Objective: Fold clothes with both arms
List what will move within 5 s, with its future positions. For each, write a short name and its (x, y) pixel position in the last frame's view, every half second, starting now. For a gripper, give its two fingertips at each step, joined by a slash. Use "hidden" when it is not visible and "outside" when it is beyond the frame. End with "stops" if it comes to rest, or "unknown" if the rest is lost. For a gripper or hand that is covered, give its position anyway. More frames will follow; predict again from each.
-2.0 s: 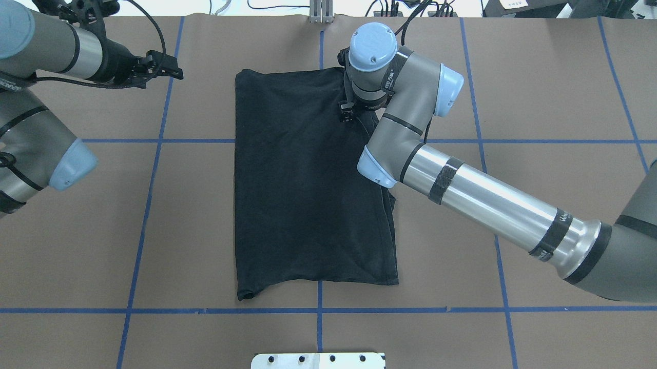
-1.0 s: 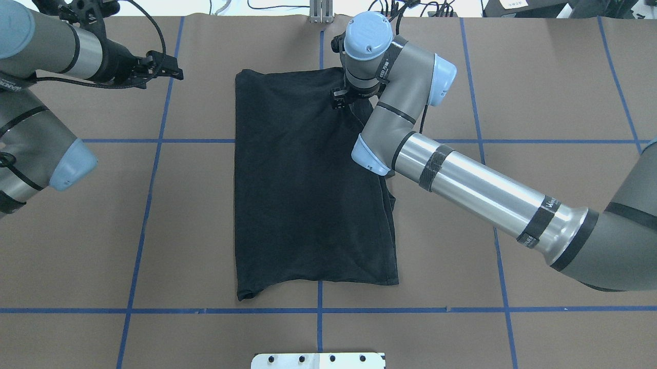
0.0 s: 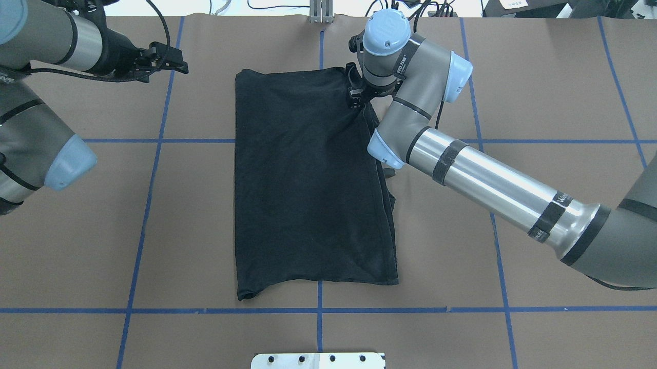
robot's left gripper: (150, 77)/(186, 69) (157, 68)/(193, 61) (157, 69)/(193, 62) (136, 111)/(171, 102) (147, 175)/(178, 158) (199, 241)/(228, 221) (228, 269)/(257, 250) (235, 280)/(263, 263) (237, 292)/(266, 276) (238, 295)/(267, 280) (243, 295)/(267, 281)
robot's right gripper: (361, 108)/(392, 98) (387, 98)/(419, 88) (377, 86)/(411, 80) (378, 97)/(415, 95) (384, 141)/(424, 145) (378, 185)/(420, 191) (376, 200)/(417, 205) stops

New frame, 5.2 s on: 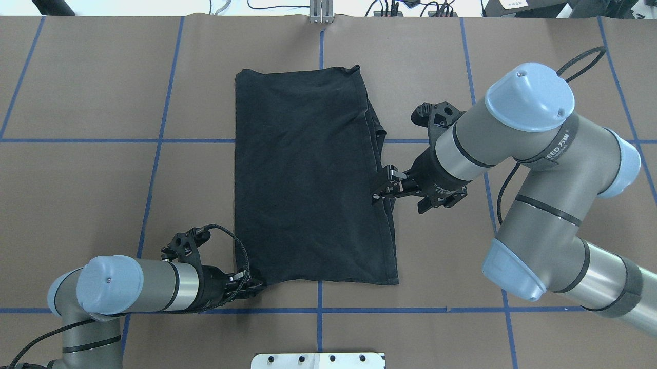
robot's left gripper: (247, 293)/(265, 283) (257, 286)/(258, 285) stops
robot's right gripper: (375, 202)/(417, 209) (379, 205)/(421, 211) (370, 231)/(411, 238) (358, 254)/(398, 260) (354, 257)/(393, 262) (356, 260)/(395, 264) (356, 262)/(395, 266) (356, 266)/(395, 270) (358, 266)/(397, 270) stops

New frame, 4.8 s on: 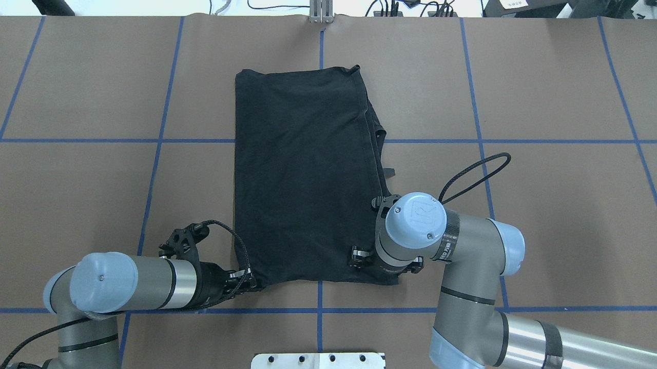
black folded T-shirt: (311, 180) (311, 180) (310, 180) (310, 179) (309, 178) (314, 187) (320, 211) (324, 228) (324, 215) (327, 188) (326, 175)
robot's left gripper: (258, 285)/(260, 284) (258, 285)/(260, 284) (258, 285)/(259, 284) (258, 284)/(259, 283) (258, 283)/(260, 282) (258, 286)/(260, 285) (266, 322)/(268, 321) (272, 353)/(273, 353) (256, 321)/(258, 321) (251, 233)/(253, 232) (250, 170)/(252, 169)
robot's right gripper: (360, 267)/(396, 271) (363, 267)/(393, 271) (363, 266)/(388, 269) (370, 263)/(375, 264) (368, 261)/(369, 261) (375, 274)/(376, 274) (378, 300)/(379, 300) (389, 319)/(391, 320) (395, 289)/(396, 289) (388, 203)/(389, 203) (376, 150)/(377, 150)

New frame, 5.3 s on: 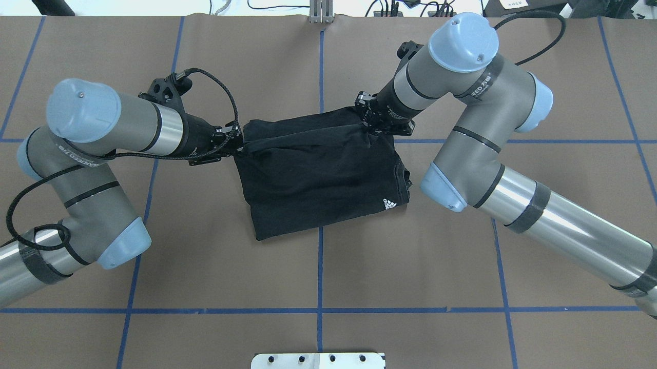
black folded T-shirt: (321, 171) (322, 165) (324, 160) stops
robot's left gripper: (244, 152)/(246, 151) (249, 148)/(250, 147) (250, 142)/(252, 141) (239, 134)/(262, 119) (225, 126)/(254, 106) (183, 110)/(216, 95) (88, 63)/(127, 63) outside/(25, 24) outside outside outside
robot's right gripper: (366, 130)/(367, 131) (359, 112)/(360, 113) (358, 106)/(360, 107) (344, 96)/(365, 107) (333, 92)/(366, 109) (352, 101)/(389, 107) (434, 72)/(475, 70) (550, 60)/(590, 54) (617, 74)/outside (656, 97)/outside outside

